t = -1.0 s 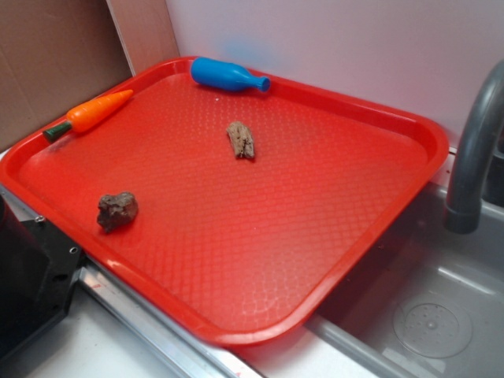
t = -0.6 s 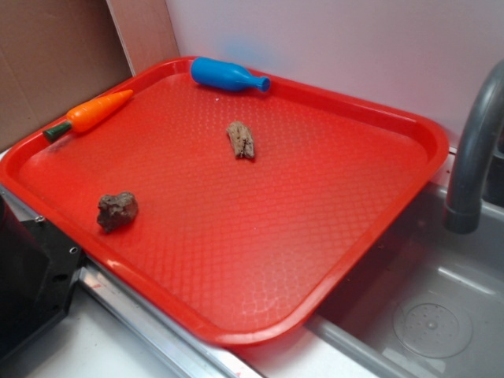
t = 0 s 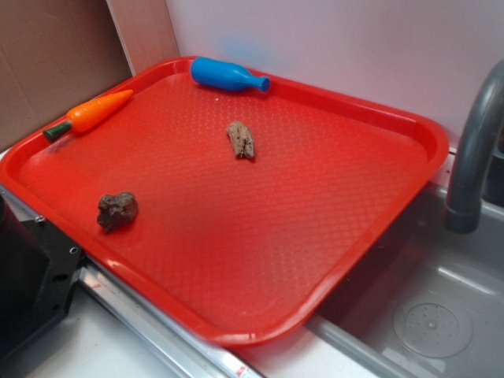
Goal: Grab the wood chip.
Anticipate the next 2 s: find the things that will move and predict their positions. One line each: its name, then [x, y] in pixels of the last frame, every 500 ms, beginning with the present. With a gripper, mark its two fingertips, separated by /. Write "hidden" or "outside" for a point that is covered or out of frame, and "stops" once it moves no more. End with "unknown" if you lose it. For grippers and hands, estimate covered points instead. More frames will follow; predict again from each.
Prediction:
wood chip: [241, 140] [241, 140] [241, 140] [229, 141] [215, 148]
robot's right gripper: outside [207, 83]/[266, 75] [196, 101]/[253, 97] [209, 144]/[260, 138] [223, 149]/[252, 144]

